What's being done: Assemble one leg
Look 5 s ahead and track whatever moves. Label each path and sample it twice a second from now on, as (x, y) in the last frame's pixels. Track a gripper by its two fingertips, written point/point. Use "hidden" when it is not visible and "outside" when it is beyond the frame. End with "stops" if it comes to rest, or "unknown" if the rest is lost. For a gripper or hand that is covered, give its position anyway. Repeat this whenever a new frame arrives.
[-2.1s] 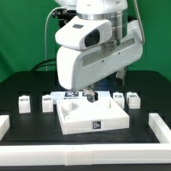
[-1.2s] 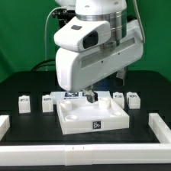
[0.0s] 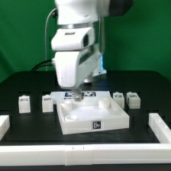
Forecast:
white square tabletop: (91, 114) (91, 114) (91, 114) (91, 114) (91, 114) (91, 114) (91, 114) (94, 117) (104, 124) (118, 130) (123, 132)
gripper: (81, 99)/(89, 90) (76, 100)/(72, 93) (79, 100)/(75, 93) (86, 98)/(80, 91) (84, 108)/(79, 98) (82, 107)/(79, 101) (81, 104)/(80, 103) (82, 105)/(82, 104) (98, 110)/(98, 109) (112, 115)/(112, 114) (117, 121)/(117, 120)

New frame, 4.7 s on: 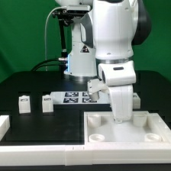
gripper: (118, 121)/(118, 120) (118, 124)/(116, 117) (119, 126)/(115, 115) (118, 121)/(115, 110) (114, 105)/(114, 97) (108, 104)/(119, 97) (110, 99)/(132, 95) (124, 97)/(147, 94) (123, 96)/(145, 93) (124, 93)/(146, 90) (127, 93)/(148, 89)

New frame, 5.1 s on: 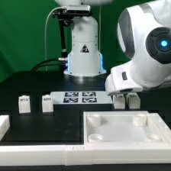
gripper: (127, 93)/(148, 89) (127, 94)/(148, 90) (127, 94)/(148, 90) (128, 94)/(149, 90) (130, 93)/(151, 90) (129, 94)/(150, 90) (131, 93)/(152, 90) (130, 93)/(151, 90) (129, 94)/(149, 90) (127, 95)/(148, 92) (127, 98)/(148, 94)

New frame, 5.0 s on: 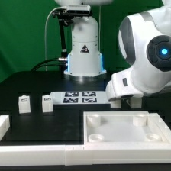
white table leg with tags: (134, 100) (137, 100) (138, 98) (137, 94) (138, 90) (135, 83) (132, 81) (136, 88) (149, 92) (147, 97) (146, 102)
gripper: (127, 98)/(148, 94) (134, 97)/(143, 95) (134, 97)/(143, 95) (132, 82)/(142, 80) (134, 80)/(143, 78) (130, 81)/(140, 79) (127, 76)/(138, 74) (129, 85)/(139, 83) (144, 88)/(155, 86) (137, 88)/(148, 86) (138, 100)/(150, 98)

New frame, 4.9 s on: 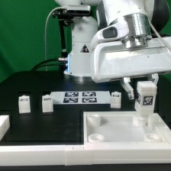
white table leg with tags: (146, 100) (149, 106) (153, 112) (153, 118) (153, 121) stops
gripper: (137, 98)/(149, 96) (139, 105)/(152, 103) (144, 111)/(156, 108) (144, 118)/(156, 116) (141, 120)/(158, 117) (135, 121)/(164, 116) (135, 121)/(164, 116) (139, 116)/(169, 109) (140, 113)/(169, 103) (136, 114)/(168, 106) (140, 115)/outside

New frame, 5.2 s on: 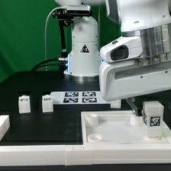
gripper: (140, 115)/outside (146, 114)/(161, 111) (145, 114)/(161, 113) (150, 111)/(162, 114) (153, 111)/(164, 116) (144, 113)/outside (140, 118)/outside (140, 119)/(164, 113) (146, 118)/(159, 114) (144, 118)/(159, 116) (149, 116)/(161, 118)

